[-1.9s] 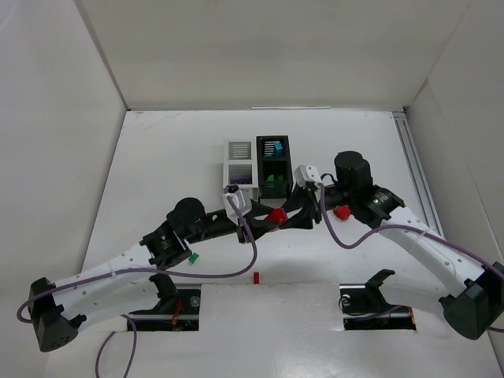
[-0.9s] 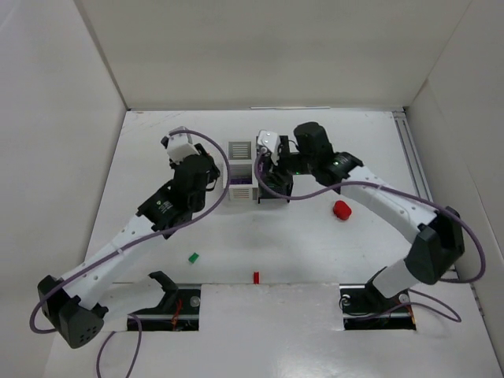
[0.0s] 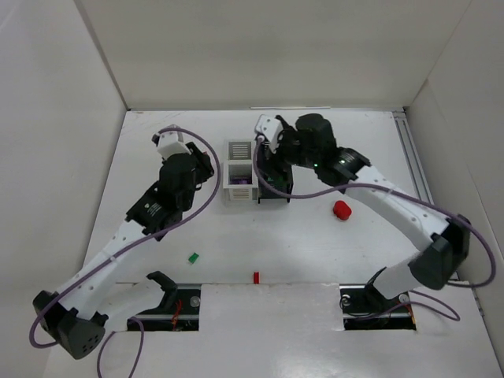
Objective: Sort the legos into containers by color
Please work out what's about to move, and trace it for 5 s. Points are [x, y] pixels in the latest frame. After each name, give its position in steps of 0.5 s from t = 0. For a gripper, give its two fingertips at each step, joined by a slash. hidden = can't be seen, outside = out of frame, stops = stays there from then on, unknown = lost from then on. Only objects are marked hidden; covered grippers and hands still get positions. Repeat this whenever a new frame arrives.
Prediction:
rounded red lego: [205, 157] hidden hidden [240, 158] stops
rounded red lego: [342, 210] [342, 210] [342, 210] [342, 210] [342, 210] [333, 198] [254, 152] [240, 149] [239, 155] stops
robot's left gripper: [199, 159]/[207, 156] [227, 137]/[235, 135] [232, 137]/[239, 136] [231, 139]/[247, 137] [210, 151]/[239, 148] [201, 181]/[228, 177] [210, 200]/[235, 195] [223, 212]/[246, 211] [249, 250]/[271, 253] [262, 272]/[265, 272] [267, 254]/[270, 255]
robot's right gripper: [258, 165]/[270, 137] [328, 178]/[349, 158] [345, 181]/[369, 165] [344, 191]/[366, 175] [333, 211]/[349, 198] [331, 202]/[339, 195] [246, 149]/[252, 137] [231, 154]/[240, 136] [294, 156]/[314, 135] [327, 175]/[352, 158] [331, 178]/[357, 162]

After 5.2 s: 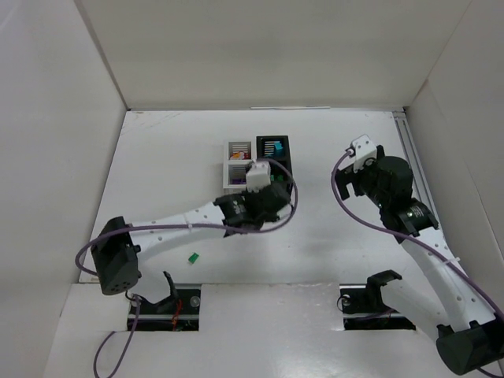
robot's left gripper: [267, 209]/[271, 209] [242, 131]/[246, 130] [221, 148]/[249, 142] [192, 240]/[217, 224] [191, 257]/[212, 237] [198, 259]/[217, 236] [192, 235]/[211, 212] [168, 211]/[188, 187] [167, 207]/[189, 185] stops
robot's right gripper: [337, 177]/[364, 162] [349, 180]/[377, 166] [350, 181]/[378, 167] [339, 187]/[364, 171] [338, 189]/[361, 172] [334, 192]/[357, 175] [301, 206]/[314, 182] [232, 262]/[226, 235] [198, 264]/[190, 244] [192, 267]/[186, 255] [188, 265]/[185, 260]

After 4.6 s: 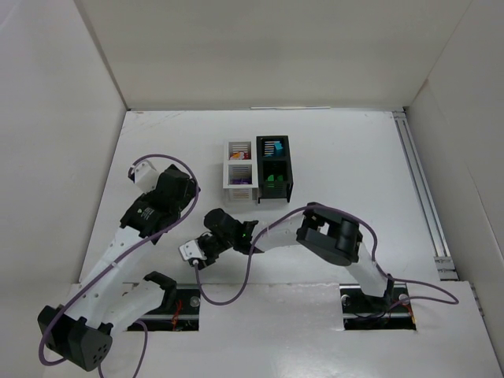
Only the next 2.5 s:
robot's left gripper: [168, 207]/[190, 186] [167, 207]/[190, 186] [168, 206]/[191, 186] [171, 204]/[195, 185] [173, 201]/[198, 184] [174, 198]/[199, 181]
robot's right gripper: [191, 266]/[186, 256] [188, 264]/[186, 259] [201, 252]/[198, 247] [254, 170]/[255, 164] [263, 177]/[266, 158] [318, 154]/[341, 133]

